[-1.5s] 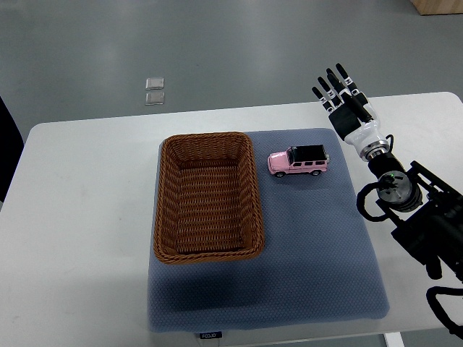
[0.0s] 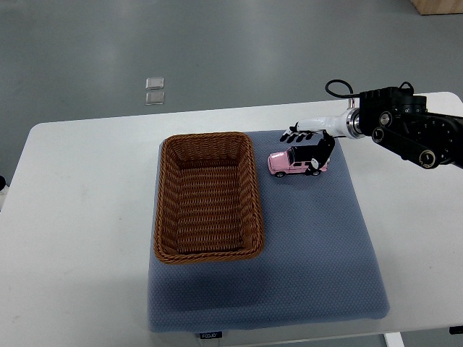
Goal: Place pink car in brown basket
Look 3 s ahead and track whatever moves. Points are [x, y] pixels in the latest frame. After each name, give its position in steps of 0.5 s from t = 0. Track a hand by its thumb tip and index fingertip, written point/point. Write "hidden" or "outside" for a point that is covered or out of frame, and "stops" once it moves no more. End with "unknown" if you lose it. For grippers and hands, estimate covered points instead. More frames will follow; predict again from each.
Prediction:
pink toy car: [298, 160] [298, 160] [299, 133] [276, 113] [199, 154] [209, 174] [213, 182]
black and white robot hand: [312, 170]/[282, 139] [313, 172]/[291, 143] [316, 145]/[297, 117] [297, 122]/[274, 90] [218, 163]/[194, 133] [221, 181]/[193, 146] [265, 122]/[241, 102]

